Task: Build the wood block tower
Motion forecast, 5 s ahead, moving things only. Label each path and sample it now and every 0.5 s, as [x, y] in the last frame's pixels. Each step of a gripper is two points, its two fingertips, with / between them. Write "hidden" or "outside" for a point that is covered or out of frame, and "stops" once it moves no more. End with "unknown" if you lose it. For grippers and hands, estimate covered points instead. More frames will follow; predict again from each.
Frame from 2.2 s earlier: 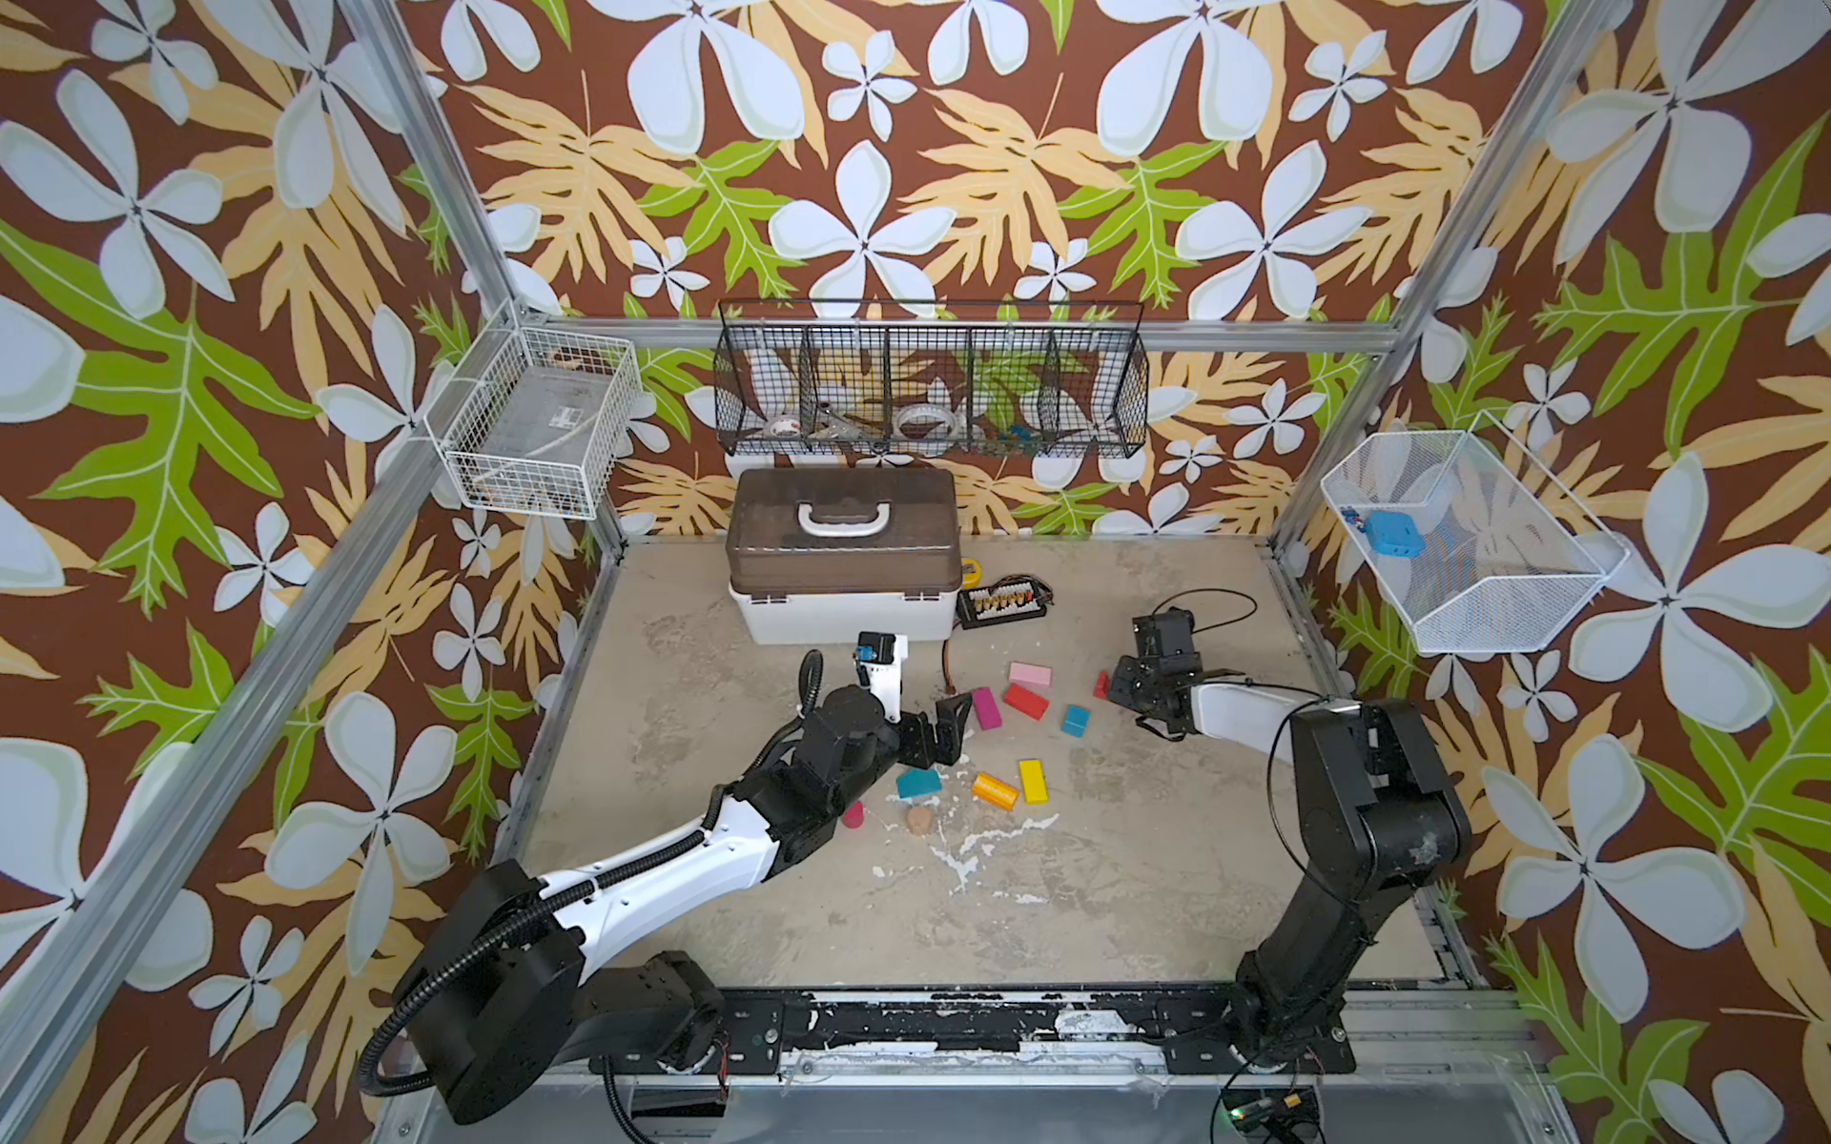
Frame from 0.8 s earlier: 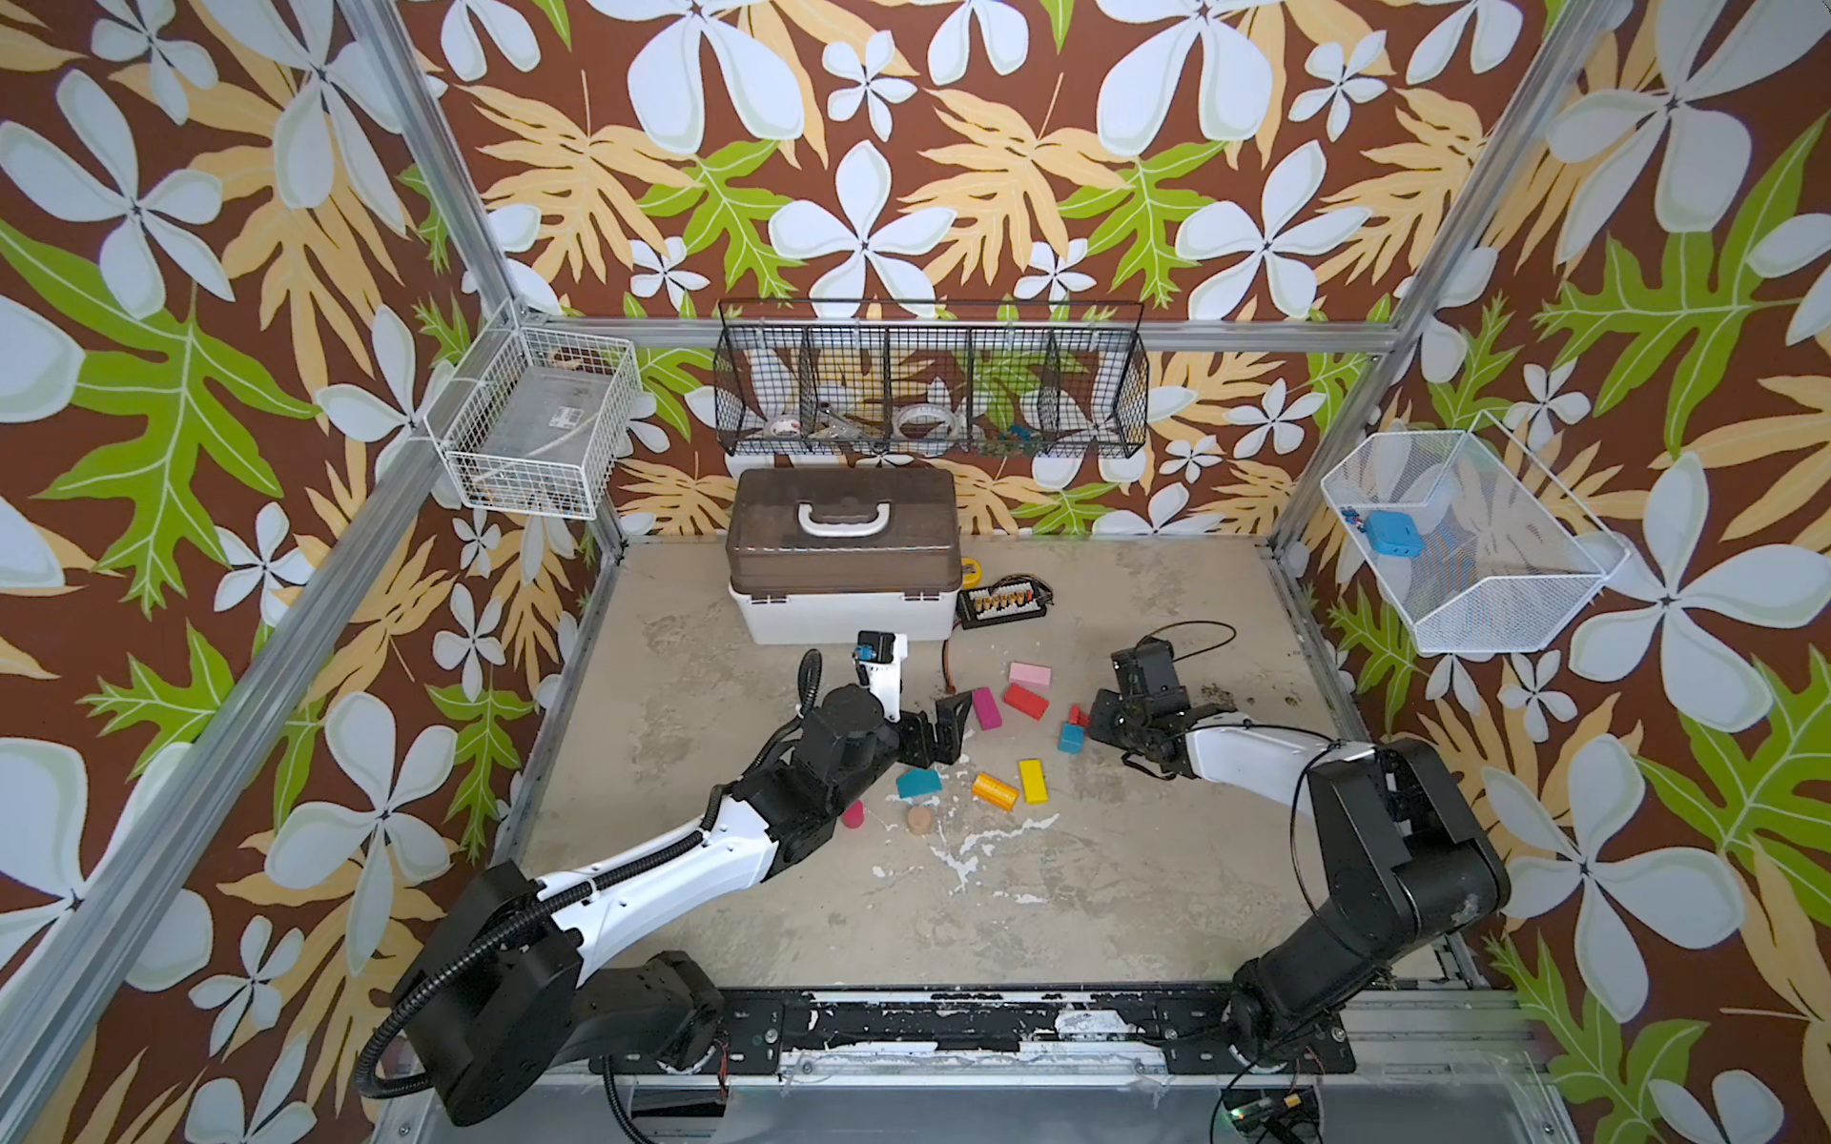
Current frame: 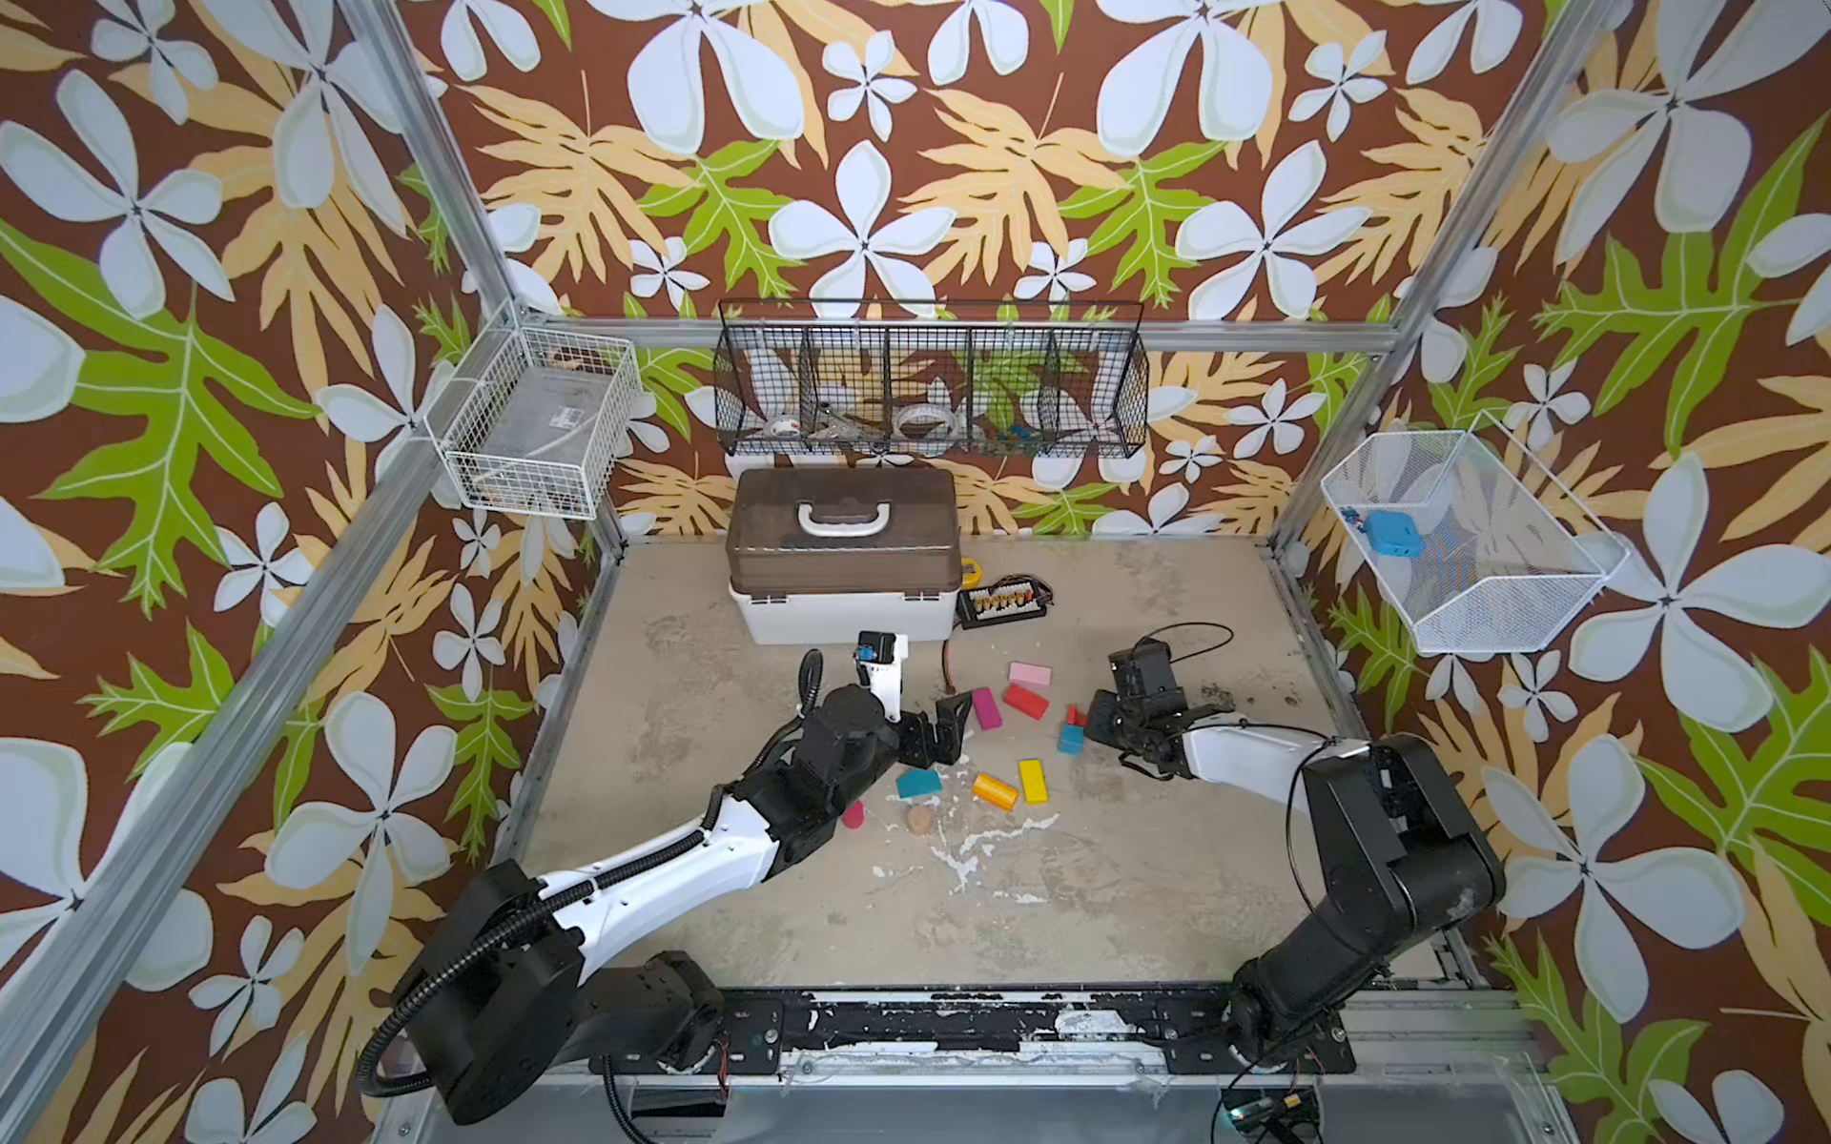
robot's left gripper: [903, 684]/[970, 698] [904, 684]/[971, 698] [905, 685]/[972, 698] [848, 684]/[917, 683] stops
robot's right gripper: [1100, 716]/[1110, 720] [1096, 716]/[1112, 722] [1094, 701]/[1121, 710] [1007, 767]/[1058, 764] [1007, 790]/[1044, 786] [1017, 786]/[1050, 784] [1021, 781]/[1037, 780] [1039, 736]/[1055, 738] [1090, 717]/[1106, 722] [1077, 715]/[1093, 719] [1069, 720]/[1085, 723]

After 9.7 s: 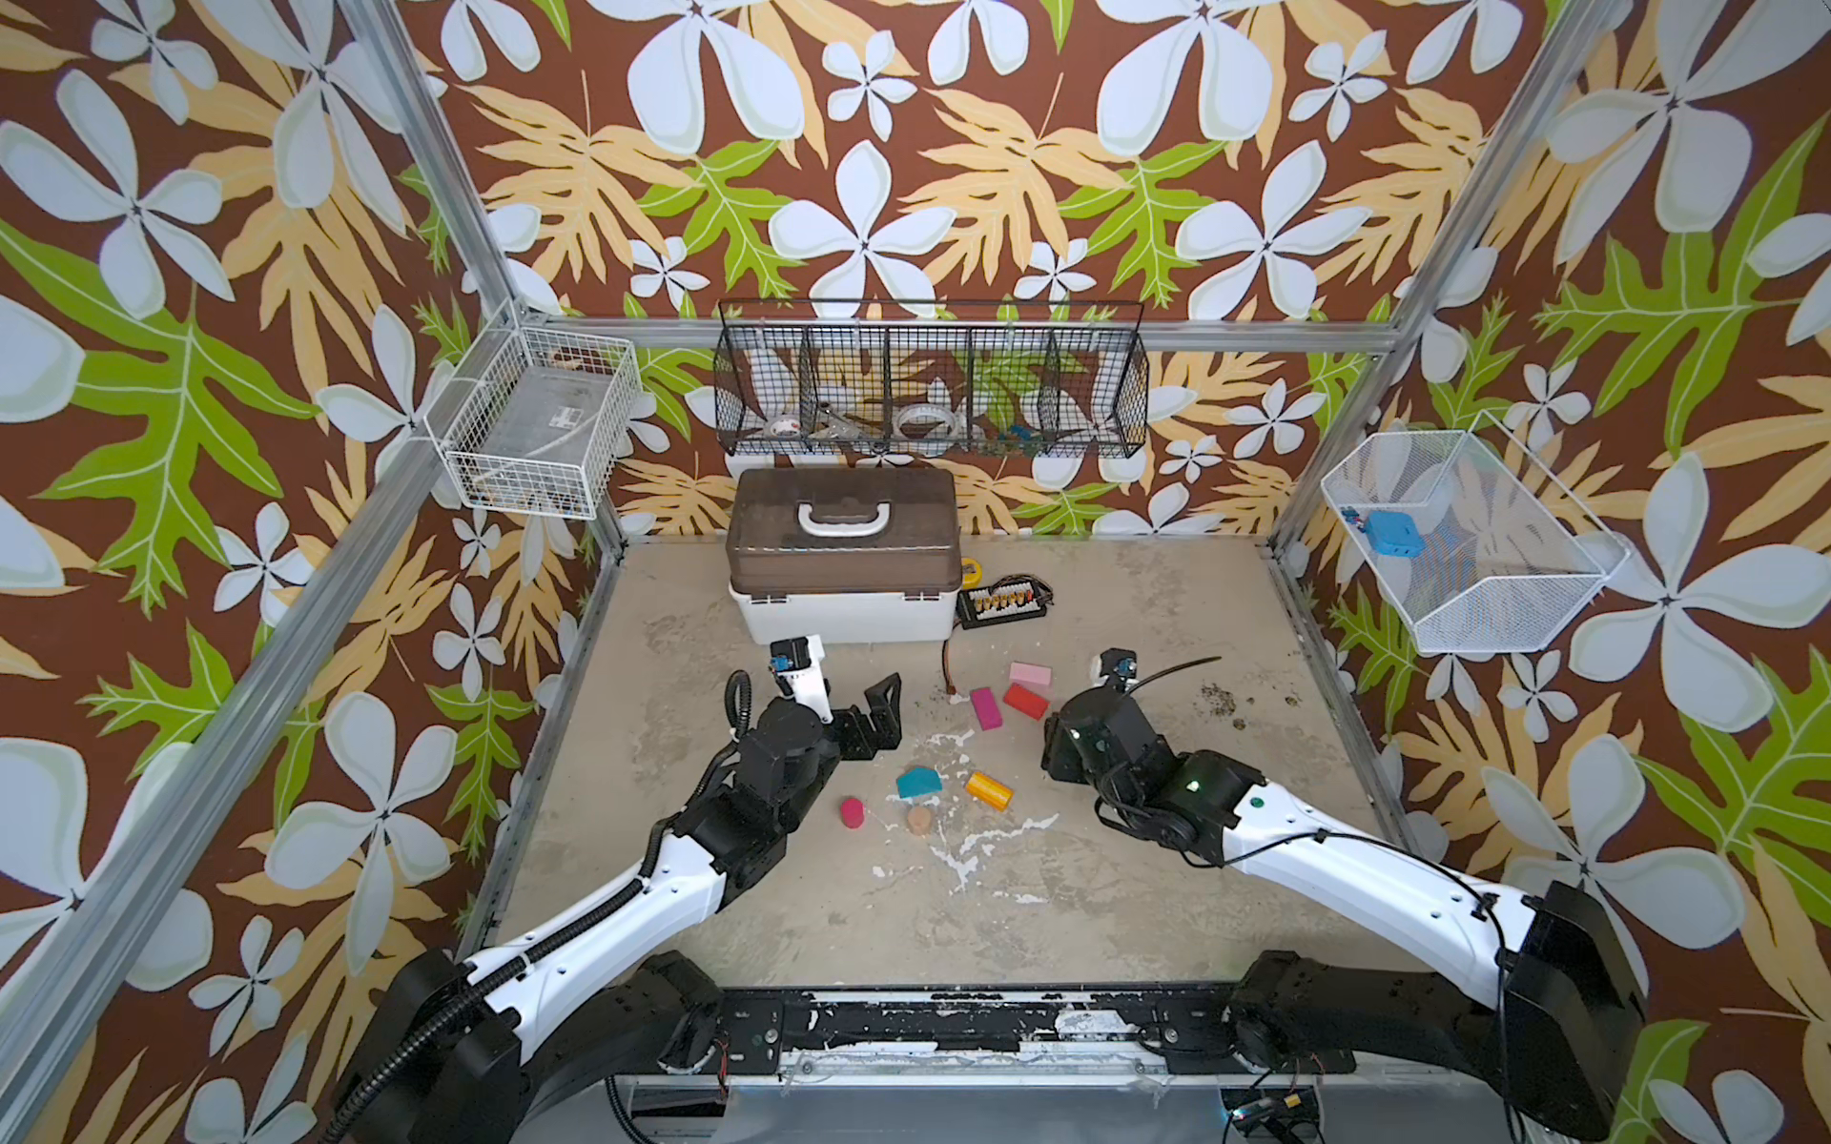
robot's right gripper: [1046, 724]/[1092, 730] [973, 774]/[1031, 769] [953, 785]/[1022, 782] [971, 795]/[1040, 795] [987, 797]/[1054, 797] [1001, 813]/[1067, 811] [1009, 808]/[1071, 808] [1026, 804]/[1087, 806] [1040, 799]/[1100, 803] [1022, 807]/[1089, 808] [988, 782]/[1059, 778]

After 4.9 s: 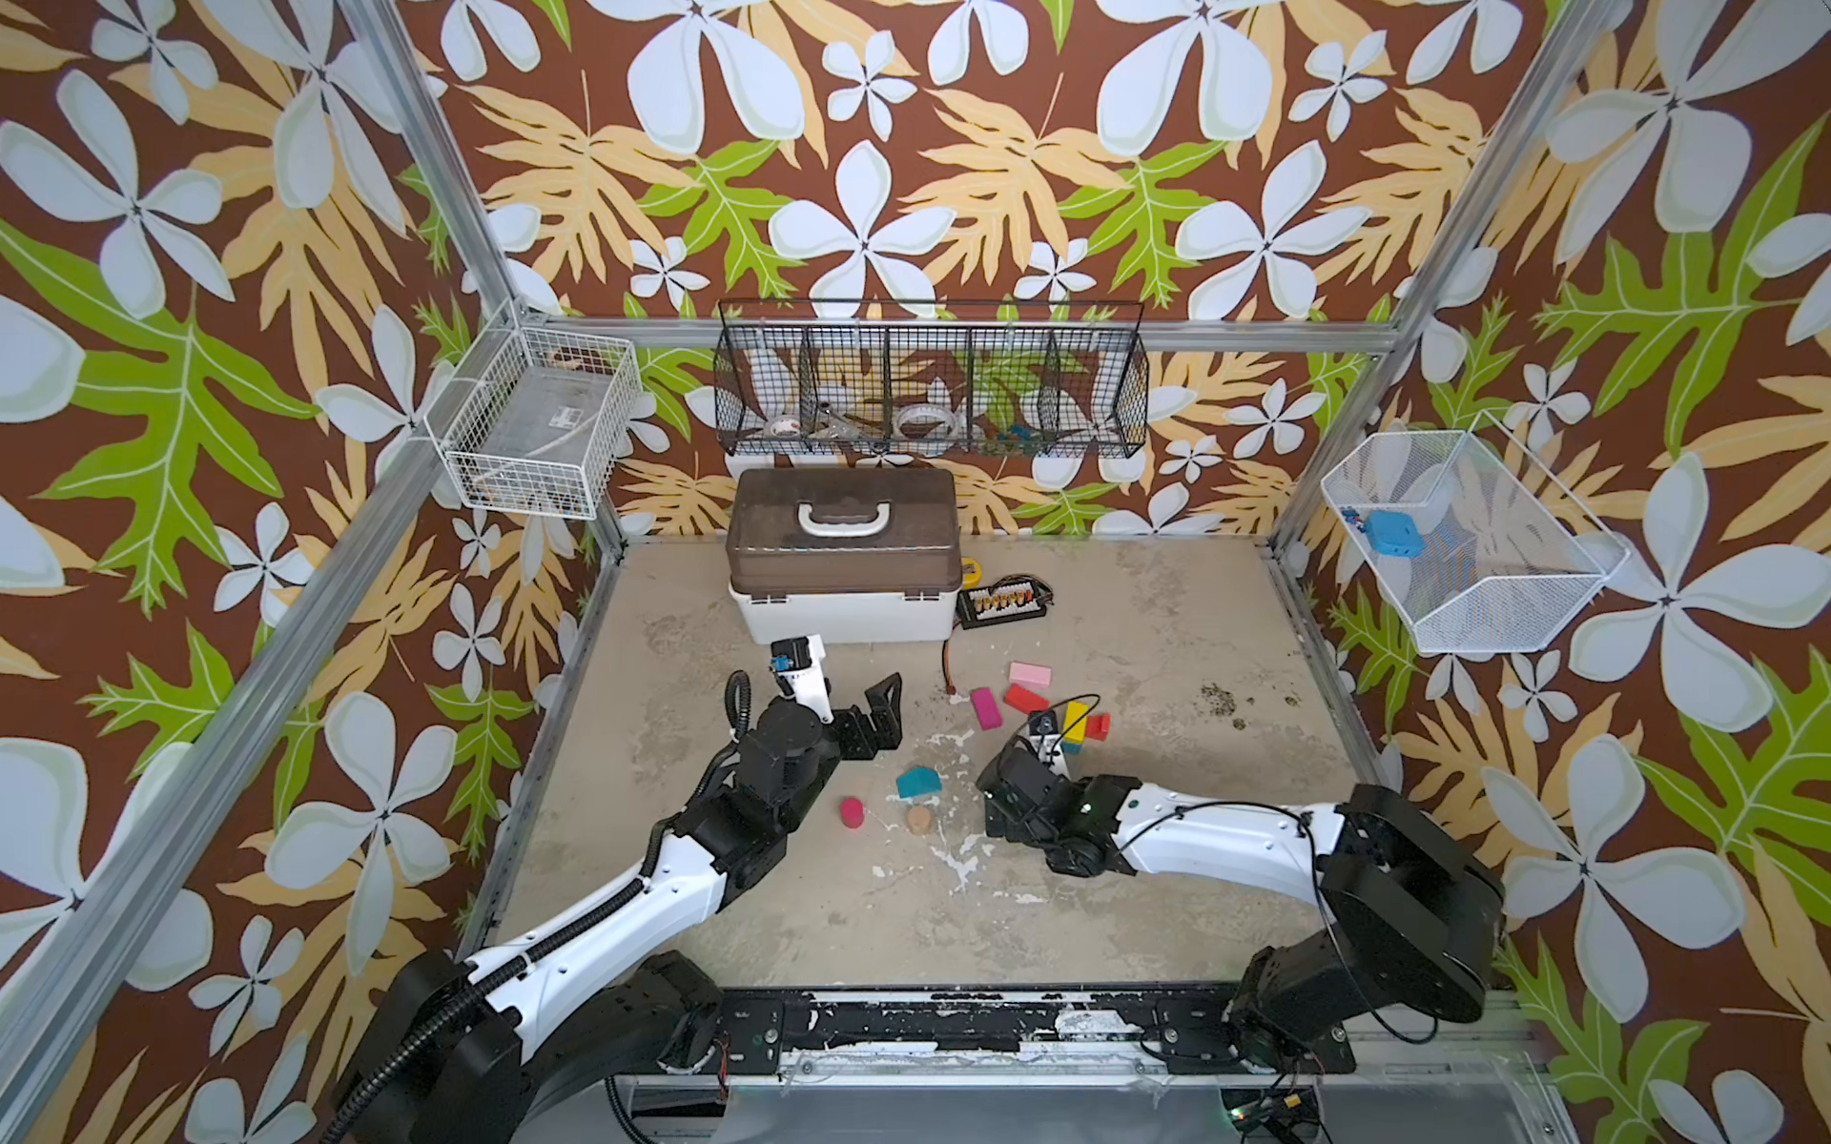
orange cylinder block: hidden hidden [1016, 781] hidden hidden hidden [1010, 778] [1014, 776] [1033, 766] [1080, 745] [1105, 724]
robot's right gripper: [998, 796]/[1070, 792] [984, 741]/[1058, 730] [994, 766]/[1019, 703] [1019, 817]/[1010, 751] [1014, 798]/[1007, 739] [1021, 812]/[1014, 761] [1027, 806]/[1022, 771] [1026, 798]/[1022, 777] [1047, 785]/[1045, 766] [1094, 762]/[1096, 743] [1114, 730]/[1116, 713]

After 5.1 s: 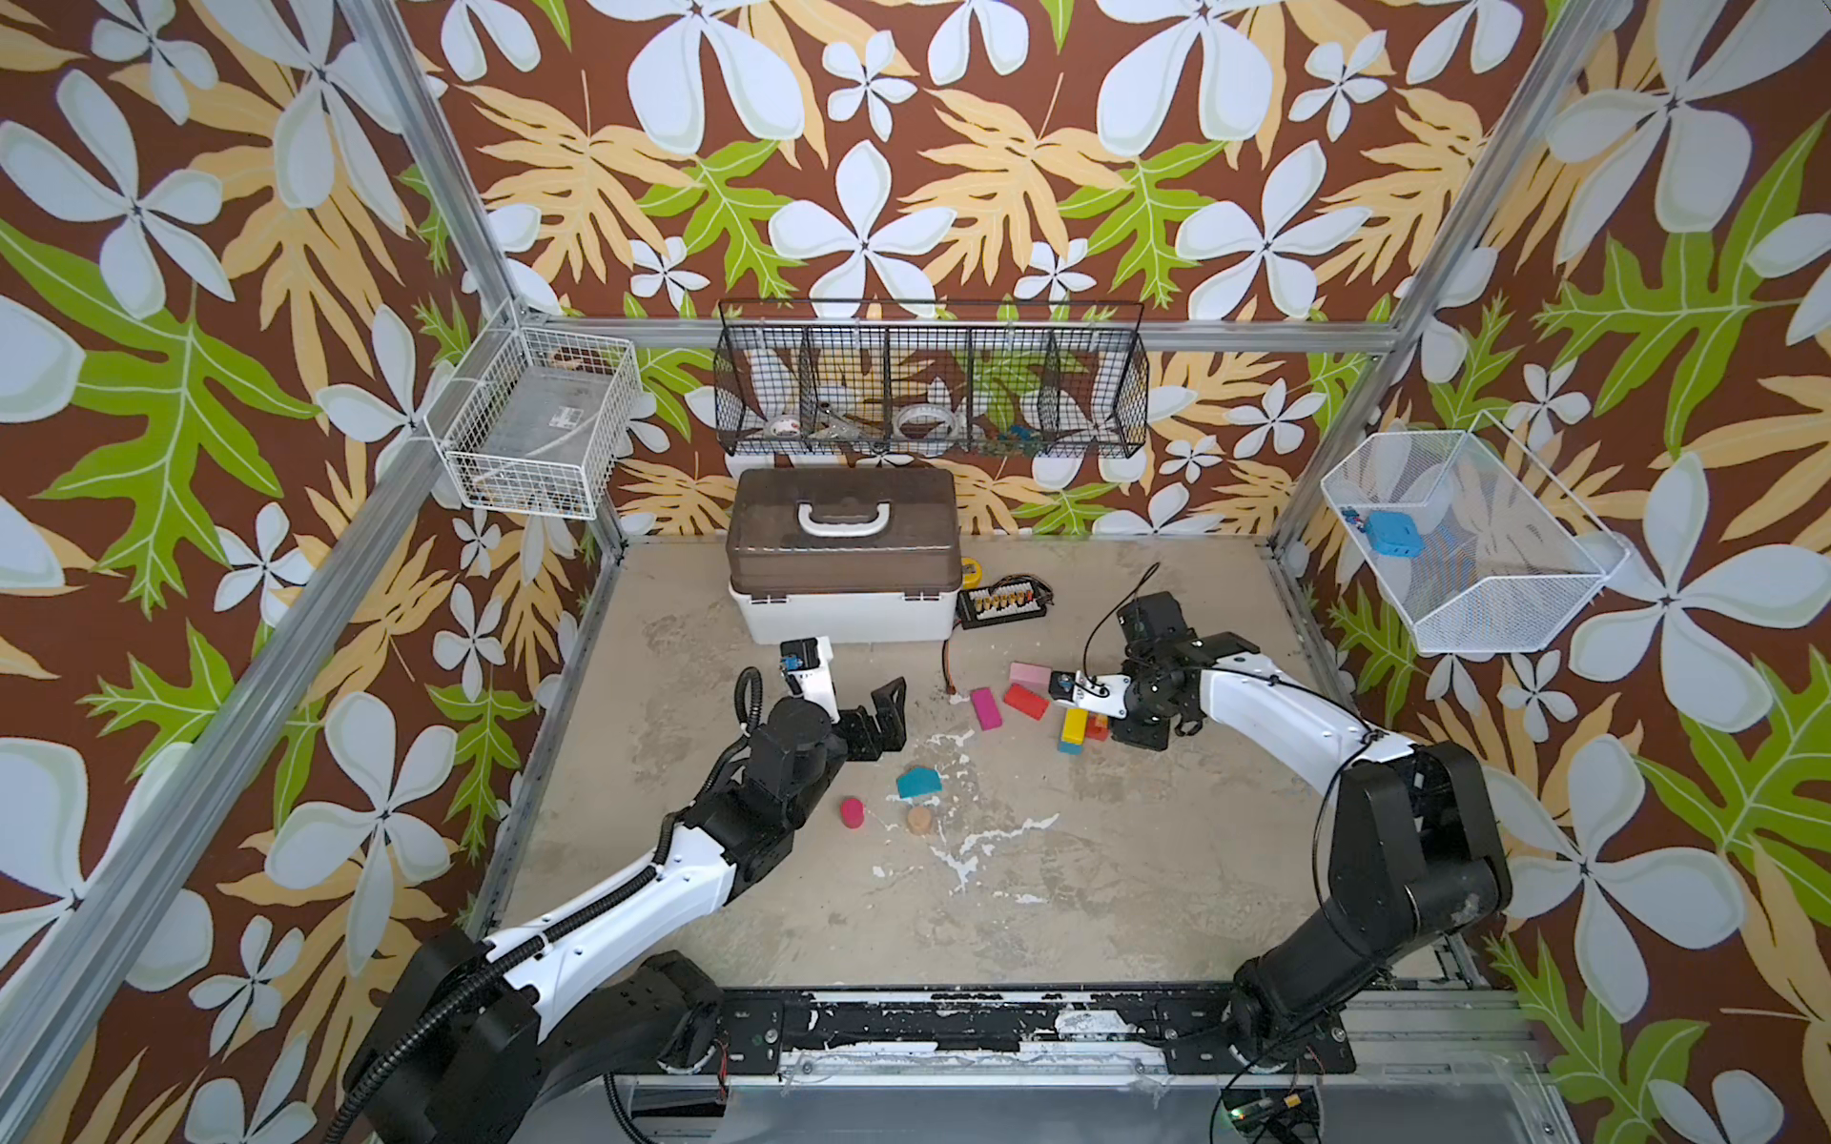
robot's left gripper: [834, 686]/[903, 683] [834, 686]/[903, 683] [834, 686]/[903, 682] [834, 686]/[903, 682] [834, 686]/[903, 683] [835, 685]/[904, 682] [835, 686]/[904, 682] [841, 685]/[909, 682] [890, 683]/[950, 685] [853, 695]/[918, 693] [771, 697]/[841, 679]
robot's right gripper: [1115, 730]/[1117, 713] [1110, 726]/[1113, 710] [1105, 730]/[1108, 714] [1106, 730]/[1110, 712] [1105, 729]/[1109, 710] [1104, 730]/[1108, 709] [1101, 733]/[1106, 705] [1103, 715]/[1110, 684] [1132, 580]/[1177, 559] [1121, 694]/[1158, 695] [991, 761]/[1033, 752]

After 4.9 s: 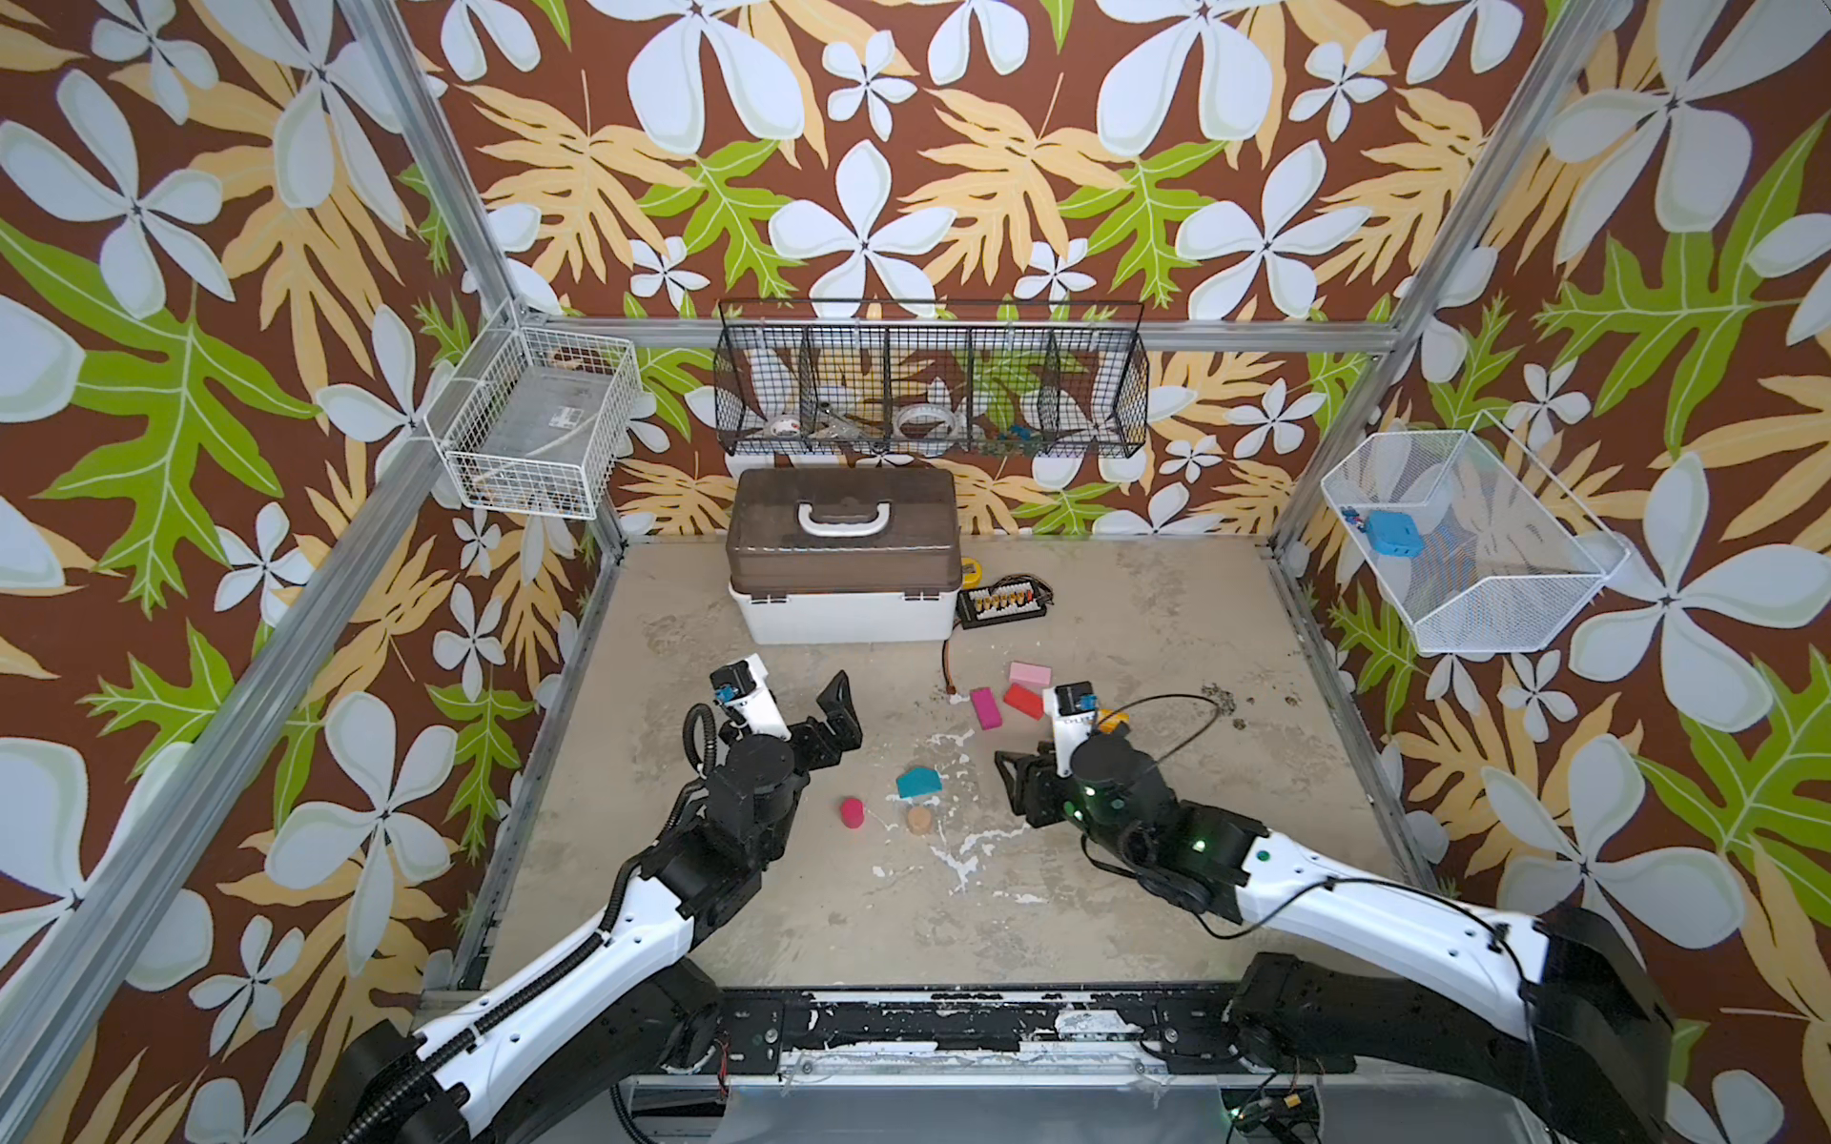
robot's right gripper: [999, 755]/[1039, 746] [970, 744]/[1012, 732] [958, 729]/[993, 716] [971, 721]/[1005, 710] [967, 713]/[997, 703] [968, 710]/[994, 702] [970, 709]/[990, 703] [1003, 687]/[1021, 685] [1058, 687]/[1077, 689] [1082, 708]/[1101, 713] [1068, 706]/[1086, 712]

